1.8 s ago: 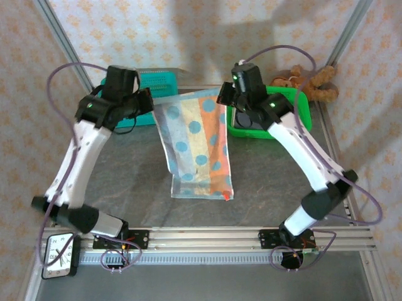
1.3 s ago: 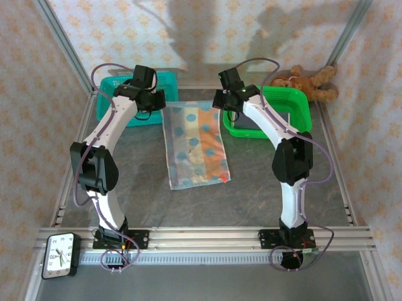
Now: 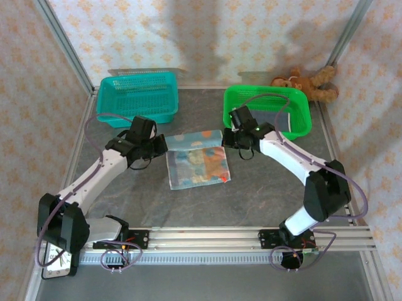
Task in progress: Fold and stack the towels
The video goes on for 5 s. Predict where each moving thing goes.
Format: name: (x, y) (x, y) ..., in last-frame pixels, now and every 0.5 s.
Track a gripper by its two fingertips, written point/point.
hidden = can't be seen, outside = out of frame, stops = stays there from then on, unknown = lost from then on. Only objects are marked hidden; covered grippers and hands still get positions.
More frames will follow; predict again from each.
blue polka-dot towel: (197, 159) (197, 161) (197, 161) (197, 162) (197, 162) (197, 163) (194, 166) (185, 177) stops
robot's left gripper: (165, 147)/(165, 147) (166, 163)/(166, 163) (170, 175)/(170, 175) (170, 182)/(170, 182) (168, 184)/(169, 183) (172, 171)/(173, 170) (174, 177)/(174, 177) (159, 183)/(159, 183) (160, 155)/(160, 155) (154, 158)/(154, 158) (149, 155)/(152, 154)
robot's right gripper: (227, 141)/(227, 141) (229, 154)/(230, 155) (229, 167)/(230, 167) (229, 174)/(230, 175) (228, 178)/(232, 179) (225, 170)/(227, 170) (218, 173)/(219, 173) (210, 182)/(211, 182) (208, 150)/(209, 150) (209, 151)/(210, 151) (202, 139)/(207, 139)

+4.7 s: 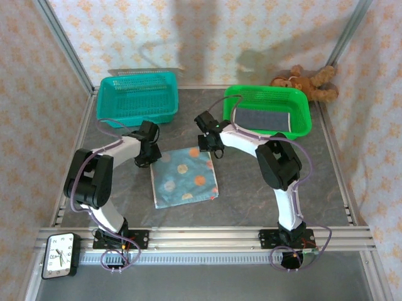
robot's left gripper: (152, 159)/(152, 159) (147, 157)/(151, 155) (148, 160)/(153, 158) (152, 157)/(152, 157) (150, 147)/(150, 147) (149, 160)/(149, 160) (146, 173)/(152, 171) (142, 183)/(152, 178) (144, 188)/(151, 185) (151, 185)/(152, 185) (151, 179)/(151, 179)
robot's right gripper: (206, 147)/(208, 147) (203, 143)/(208, 143) (203, 146)/(209, 146) (207, 146)/(207, 146) (211, 138)/(211, 138) (212, 151)/(212, 151) (212, 167)/(216, 167) (212, 170)/(219, 169) (212, 176)/(218, 176) (211, 177)/(214, 177) (212, 174)/(213, 174)

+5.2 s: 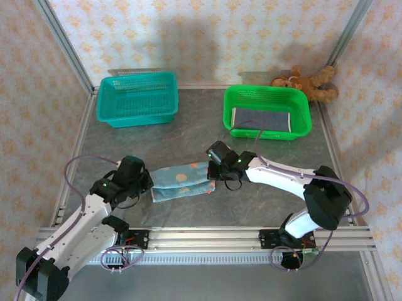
blue polka-dot towel: (182, 182) (182, 183) (183, 184) (183, 185) (182, 185) (180, 186) (197, 156) (210, 122) (225, 113) (237, 106) (240, 107)
robot's left gripper: (149, 181)/(149, 181) (152, 195)/(152, 195) (147, 205)/(155, 200) (148, 194)/(160, 189) (154, 191)/(158, 189) (152, 190)/(160, 187) (148, 179)/(167, 172) (149, 178)/(169, 170) (150, 175)/(170, 167) stops
robot's right gripper: (213, 172)/(213, 172) (217, 179)/(217, 179) (214, 183)/(221, 183) (207, 176)/(216, 176) (204, 177)/(215, 177) (206, 179)/(206, 179) (212, 136)/(212, 136) (223, 101)/(223, 101) (249, 93)/(249, 93) (262, 94)/(262, 94) (267, 92)/(267, 92)

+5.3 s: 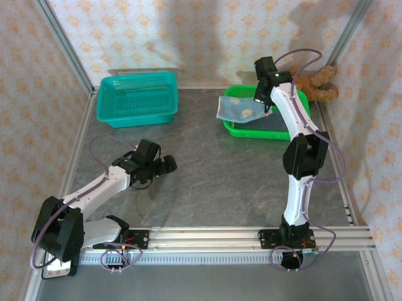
blue polka-dot towel: (243, 109) (245, 110) (251, 114) (251, 112) (252, 112) (254, 114) (256, 116) (258, 118) stops
robot's left gripper: (152, 174)/(172, 165) (152, 174)/(172, 165) (152, 174)/(172, 165) (152, 174)/(172, 165) (153, 174)/(173, 165) (153, 175)/(172, 166) (152, 175)/(172, 166) (152, 175)/(172, 167) (150, 174)/(170, 165) (123, 146)/(146, 139) (110, 152)/(133, 148)
robot's right gripper: (269, 100)/(269, 100) (269, 100)/(269, 100) (270, 97)/(270, 97) (270, 94)/(270, 94) (271, 93)/(272, 93) (273, 101)/(273, 101) (279, 104)/(279, 104) (280, 110)/(280, 110) (275, 110)/(290, 114) (271, 128)/(292, 137) (275, 145)/(298, 152)

